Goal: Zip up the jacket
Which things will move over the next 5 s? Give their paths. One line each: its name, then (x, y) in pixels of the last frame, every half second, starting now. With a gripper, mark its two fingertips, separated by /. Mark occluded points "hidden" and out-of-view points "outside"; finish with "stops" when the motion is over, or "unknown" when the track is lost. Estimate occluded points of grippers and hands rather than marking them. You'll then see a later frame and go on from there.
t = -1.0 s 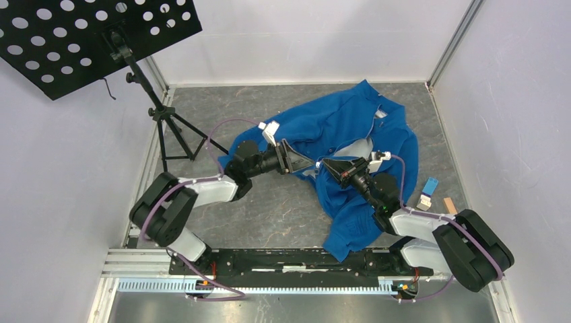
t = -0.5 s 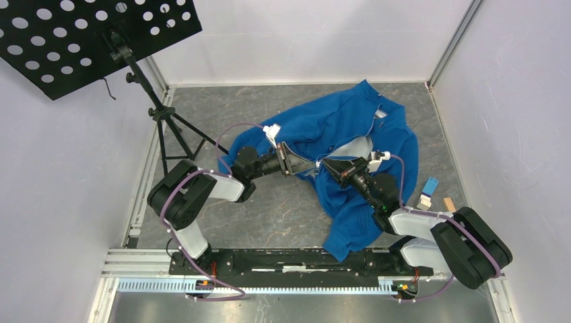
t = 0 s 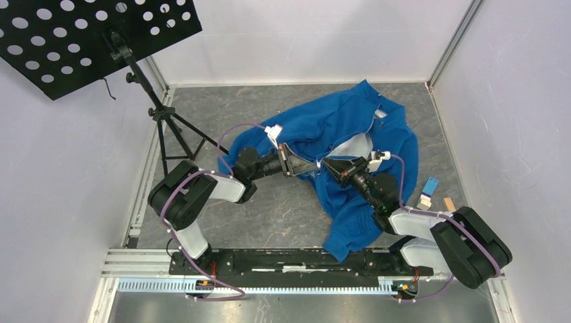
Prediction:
robot's left gripper: (317, 166)/(317, 166) (313, 176)/(313, 176) (310, 179)/(310, 179) (307, 181)/(307, 181) (305, 177)/(305, 177) stops
robot's right gripper: (323, 159)/(323, 159) (315, 177)/(326, 181) (319, 187)/(334, 169) (313, 206)/(316, 181) (313, 198)/(318, 179) (309, 189)/(316, 174) (307, 188)/(315, 174) (305, 188)/(312, 173) (306, 185)/(313, 172) (310, 183)/(317, 172) (311, 181)/(316, 173)

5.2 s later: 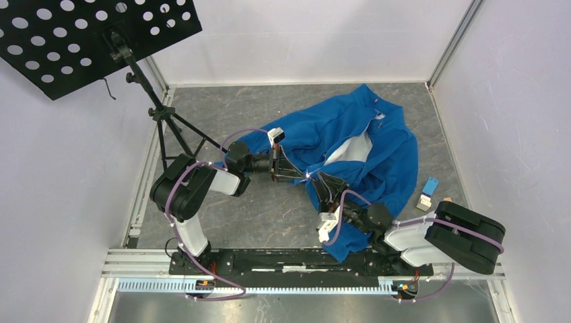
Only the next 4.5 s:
blue zip jacket: (344, 156) (344, 157) (344, 157) (341, 162) (337, 169) (334, 172) stops
robot's left gripper: (305, 176)/(305, 176) (305, 177)/(305, 177) (303, 178)/(303, 178) (302, 195)/(302, 195) (298, 212)/(298, 212) (293, 217)/(293, 217) (284, 215)/(284, 215) (283, 216)/(292, 218) (269, 175)/(288, 184) (224, 124)/(246, 145)
robot's right gripper: (312, 180)/(317, 172) (312, 176)/(314, 173) (307, 168)/(307, 168) (322, 174)/(322, 174) (369, 153)/(369, 153) (390, 115)/(390, 115) (397, 104)/(397, 104) (388, 112)/(410, 101) (363, 123)/(391, 115) (406, 113)/(444, 106)

